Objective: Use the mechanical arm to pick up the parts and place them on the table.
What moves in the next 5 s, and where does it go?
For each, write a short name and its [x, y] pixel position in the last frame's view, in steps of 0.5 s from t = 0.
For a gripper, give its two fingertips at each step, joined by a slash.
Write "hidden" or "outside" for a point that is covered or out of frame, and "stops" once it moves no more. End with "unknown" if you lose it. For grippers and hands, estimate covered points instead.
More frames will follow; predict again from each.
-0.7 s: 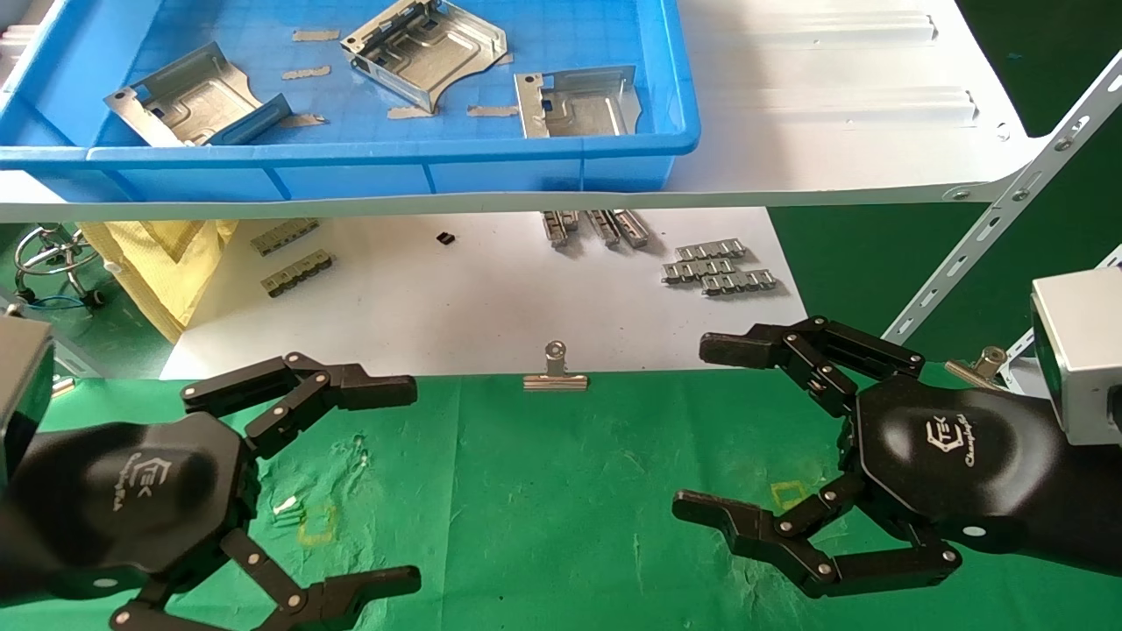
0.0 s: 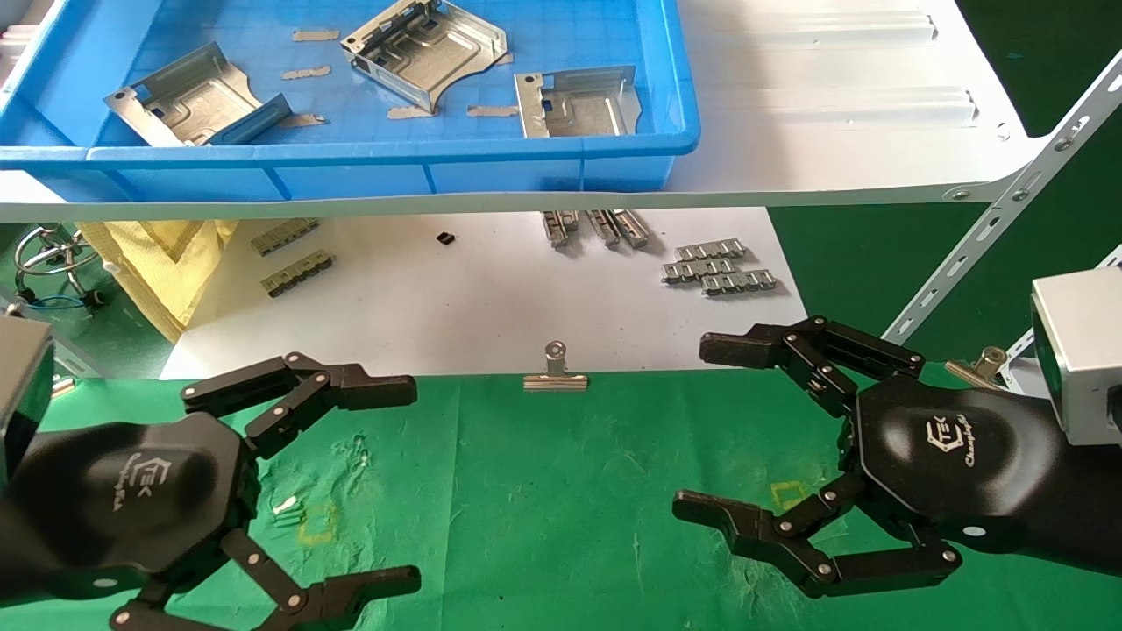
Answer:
stamped metal bracket: [426, 51] [426, 51] [426, 51] [426, 51] [426, 51] [426, 51] [426, 51] [426, 51] [420, 112] [410, 213] [400, 315]
robot's left gripper: [376, 591]/[383, 434] [376, 591]/[383, 434] [376, 591]/[383, 434] [383, 525]/[382, 378] [439, 107]/[392, 28] [440, 30]/outside [425, 67]/[371, 26] [414, 59]/[376, 30] [396, 15]/[381, 3] [423, 3]/outside [378, 231]/[375, 215]
robot's right gripper: [632, 503]/[653, 354] [630, 499]/[650, 355] [619, 477]/[636, 369] [611, 442]/[620, 394] [612, 422]/[614, 411] [612, 420]/[613, 413] [612, 422]/[613, 412] [611, 438]/[618, 397] [618, 474]/[635, 370] [629, 498]/[649, 356] [632, 503]/[653, 354]

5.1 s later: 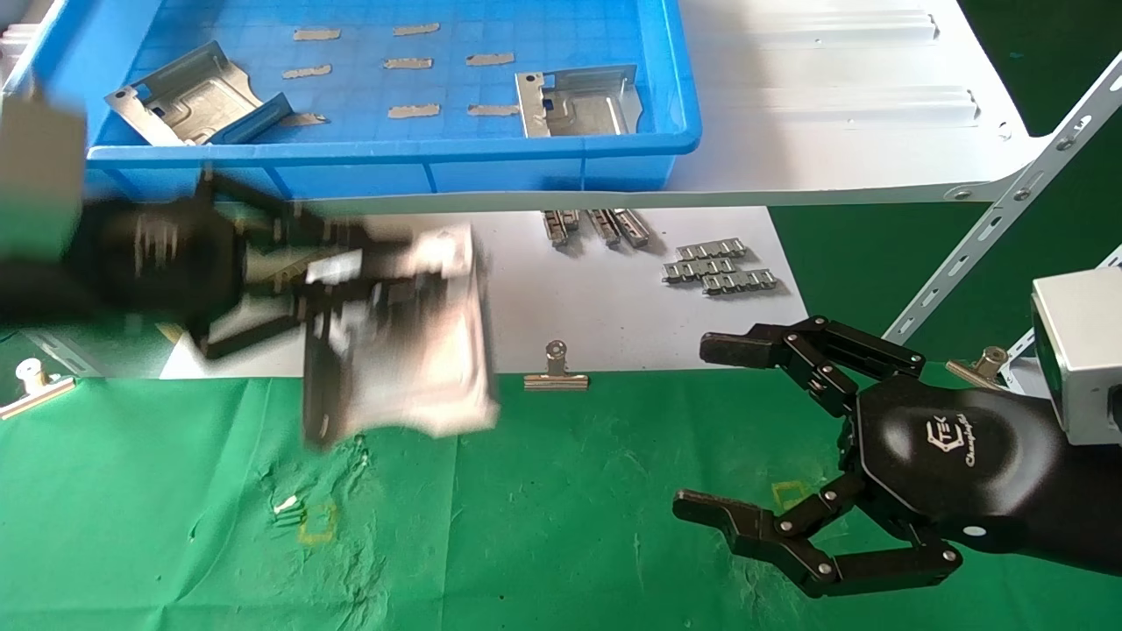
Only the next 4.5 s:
stamped metal bracket: [398, 335] [346, 453] [316, 515] [319, 502] stops
robot's left gripper: [369, 298]/[367, 283] [325, 458]/[326, 445] [312, 481]/[314, 469] [318, 482]/[319, 461] [313, 431]/[299, 391] [314, 432]/[291, 375] [335, 430]/[314, 359] [353, 443]/[337, 357] [367, 493]/[361, 379] [376, 595]/[383, 436]

